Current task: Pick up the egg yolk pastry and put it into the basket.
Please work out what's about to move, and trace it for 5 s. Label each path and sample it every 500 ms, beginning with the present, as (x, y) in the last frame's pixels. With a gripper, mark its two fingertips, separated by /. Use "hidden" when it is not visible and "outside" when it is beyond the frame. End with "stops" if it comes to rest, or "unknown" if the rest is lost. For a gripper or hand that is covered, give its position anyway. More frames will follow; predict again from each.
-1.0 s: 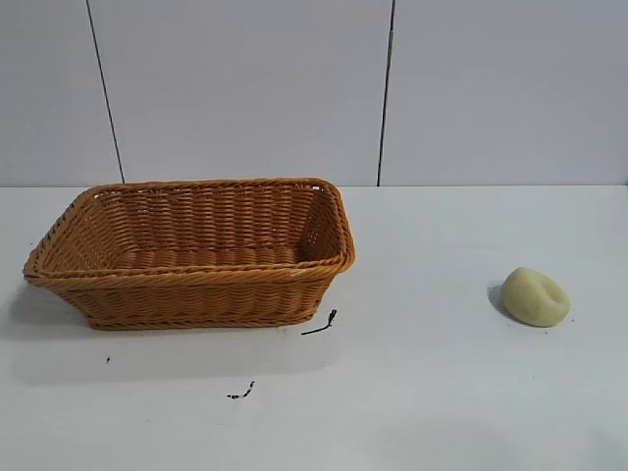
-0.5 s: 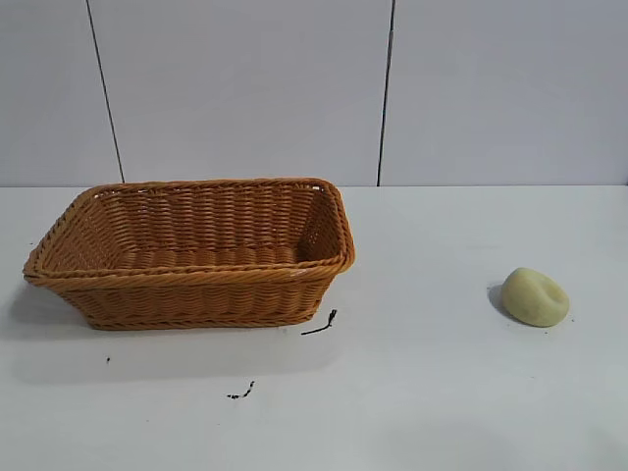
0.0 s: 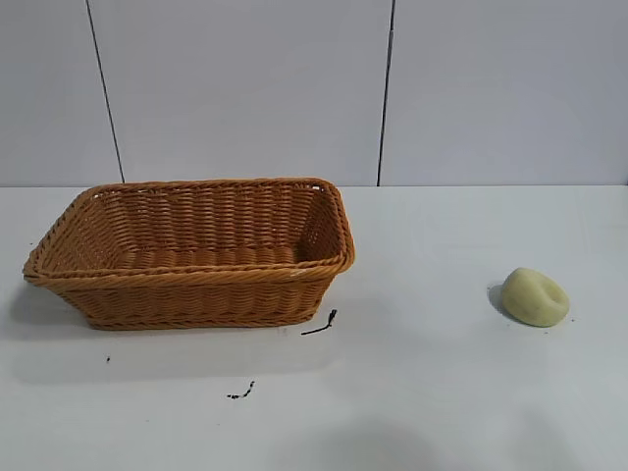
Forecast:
pale yellow egg yolk pastry: (535, 296) (535, 296) (535, 296) (535, 296) (535, 296) (538, 223) (542, 149) (480, 94) (293, 102) (225, 209) (222, 257)
robot's right gripper: outside outside (521, 215)/(574, 216) (498, 275)/(548, 276) (498, 295)/(543, 295) (520, 298)/(524, 298) (525, 179)/(528, 179) (475, 85)/(478, 85) (276, 101)/(278, 100) (218, 211)/(220, 210) (193, 227)/(238, 220)

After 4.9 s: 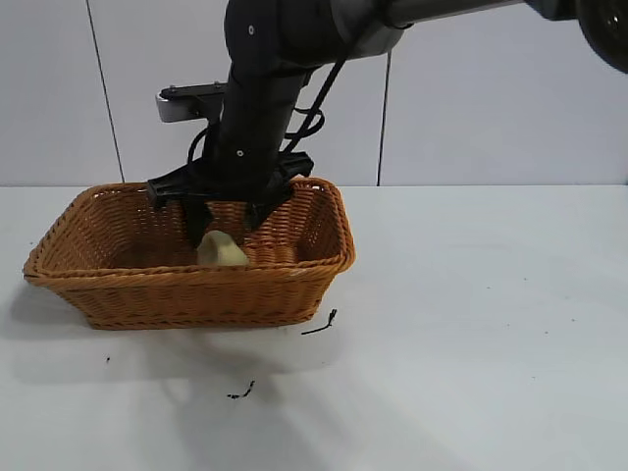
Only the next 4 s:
robot's right gripper: (199, 235)/(237, 229) (202, 121)/(253, 118) (391, 99)/(436, 99) (486, 105)/(533, 106) (564, 64)/(625, 68) outside outside stops

